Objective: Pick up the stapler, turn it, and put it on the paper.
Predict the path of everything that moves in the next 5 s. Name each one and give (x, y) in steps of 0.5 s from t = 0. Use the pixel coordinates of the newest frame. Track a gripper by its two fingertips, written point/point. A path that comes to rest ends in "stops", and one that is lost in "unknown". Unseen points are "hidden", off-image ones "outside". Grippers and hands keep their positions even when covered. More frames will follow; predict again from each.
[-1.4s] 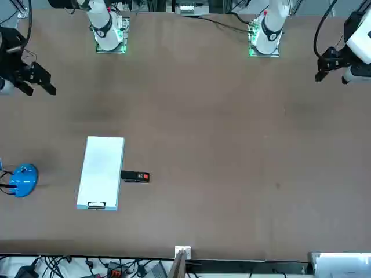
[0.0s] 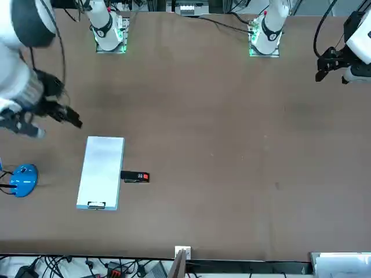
black stapler: (135, 177) (135, 177) (135, 177) (135, 177) (135, 177) (135, 177) (135, 177) (135, 177) (135, 176) (133, 175) (118, 164)
left gripper: (81, 127)/(61, 121) (100, 164)/(96, 157) (112, 191)/(116, 182) (116, 199)/(121, 186) (120, 197)/(124, 181) (125, 196)/(129, 177) (129, 194)/(132, 174) (130, 193)/(133, 173) (130, 190)/(132, 175) (129, 189)/(130, 174) (117, 177)/(114, 167)

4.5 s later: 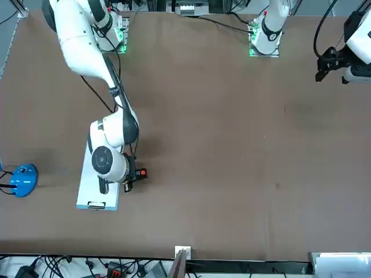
black stapler: (133, 175) (118, 164) (103, 153) (98, 157) (96, 163) (97, 165) (100, 166) (102, 167) (100, 167) stops
left gripper: (129, 189)/(130, 174) (117, 177)/(114, 167) (106, 166)/(97, 159) (101, 163)/(92, 160) (99, 164)/(91, 163) (101, 166)/(93, 164) (103, 166)/(95, 165) (106, 167)/(97, 166) (104, 168)/(95, 166) stops

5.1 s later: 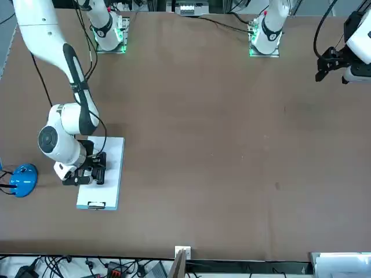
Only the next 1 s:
left gripper: (106, 169)/(92, 166) (90, 160)/(74, 158) (64, 136)/(42, 135)

